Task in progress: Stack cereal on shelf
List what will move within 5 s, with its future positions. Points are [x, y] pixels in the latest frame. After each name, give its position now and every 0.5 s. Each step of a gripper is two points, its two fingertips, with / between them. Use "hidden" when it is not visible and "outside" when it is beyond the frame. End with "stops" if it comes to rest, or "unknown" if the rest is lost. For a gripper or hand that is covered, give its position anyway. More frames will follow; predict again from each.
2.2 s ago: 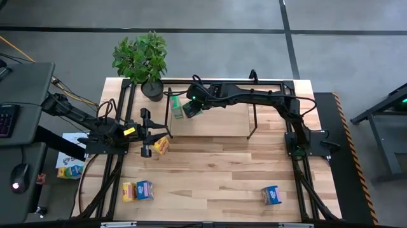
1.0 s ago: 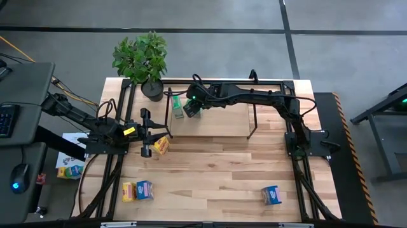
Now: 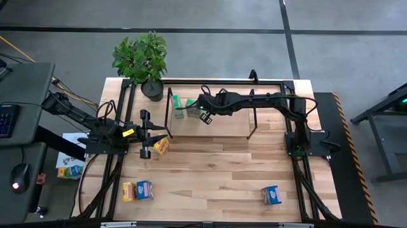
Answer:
robot's right gripper: [210, 106]/[211, 106] [203, 104]/[203, 104] [200, 108]/[200, 108] [198, 112]/[198, 112] [196, 115]/[196, 115] [195, 125]/[195, 125] [194, 118]/[194, 118] [190, 114]/[190, 114] [190, 113]/[190, 113] [194, 113]/[194, 113] [216, 114]/[216, 114]

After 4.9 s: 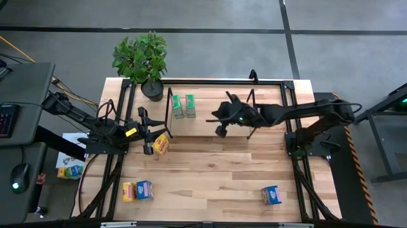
robot's right gripper: [212, 113]/[212, 113] [223, 118]/[223, 118] [223, 119]/[223, 119] [223, 119]/[223, 119] [223, 119]/[223, 119] [223, 119]/[223, 119] [219, 116]/[219, 116] [223, 135]/[226, 128] [256, 177]/[268, 172] [272, 195]/[287, 193] [269, 194]/[283, 192]

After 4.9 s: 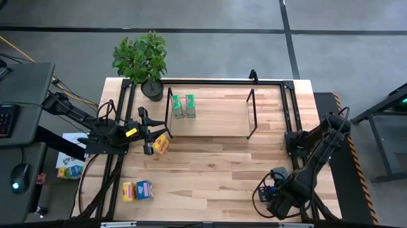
blue cereal box: [272, 195] [272, 195] [270, 194] [240, 164] [229, 126] [241, 101] stops
robot's right gripper: [270, 195]/[284, 193] [266, 195]/[280, 193] [268, 194]/[280, 191] [253, 188]/[260, 184] [228, 110]/[235, 105] [243, 99]/[250, 97] [239, 102]/[246, 101] [239, 100]/[246, 99] [239, 101]/[246, 99] [237, 101]/[248, 98] [238, 105]/[249, 102]

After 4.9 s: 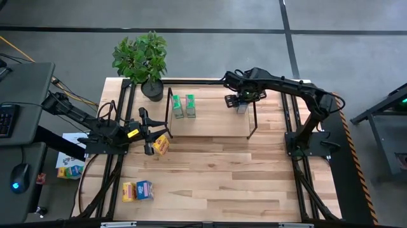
robot's left gripper: [168, 123]/[169, 129] [167, 123]/[168, 128] [166, 121]/[168, 126] [170, 135]/[169, 142] [177, 142]/[177, 157] [143, 169]/[153, 179] [136, 182]/[149, 186] [136, 183]/[149, 187] [135, 186]/[149, 189] [138, 186]/[151, 189] [139, 186]/[151, 189]
robot's right gripper: [236, 105]/[247, 102] [238, 104]/[249, 99] [250, 137]/[259, 128] [246, 146]/[250, 137] [242, 141]/[246, 130] [241, 136]/[246, 126] stops

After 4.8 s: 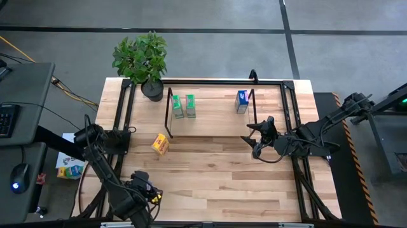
blue cereal box: [146, 190] [150, 190] [166, 187] [201, 148] [221, 115] [226, 108] stops
robot's left gripper: [138, 185]/[152, 189] [141, 185]/[151, 188] [157, 185]/[165, 190] [196, 142]/[202, 149] [213, 106]/[219, 112] [221, 103]/[227, 108] [223, 100]/[229, 105] [224, 102]/[229, 108] [223, 97]/[230, 105] [212, 96]/[213, 98] [213, 104]/[213, 104]

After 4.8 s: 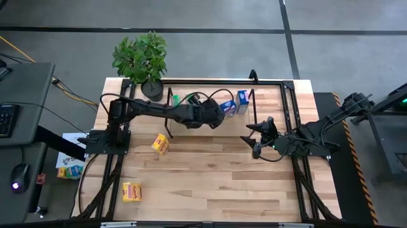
robot's left gripper: [209, 105]/[209, 105] [215, 104]/[215, 104] [220, 109]/[220, 109] [225, 117]/[225, 117] [220, 112]/[220, 112] [220, 107]/[220, 107] [222, 105]/[222, 105] [213, 108]/[213, 108] [190, 128]/[190, 128] [184, 131]/[184, 131] [183, 131]/[183, 131]
robot's right gripper: [240, 137]/[246, 127] [240, 136]/[246, 127] [240, 137]/[246, 127] [240, 136]/[246, 126] [241, 136]/[246, 126] [241, 136]/[246, 126] [241, 136]/[246, 126] [232, 137]/[236, 129] [228, 127]/[228, 127] [229, 120]/[229, 120] [229, 114]/[229, 114]

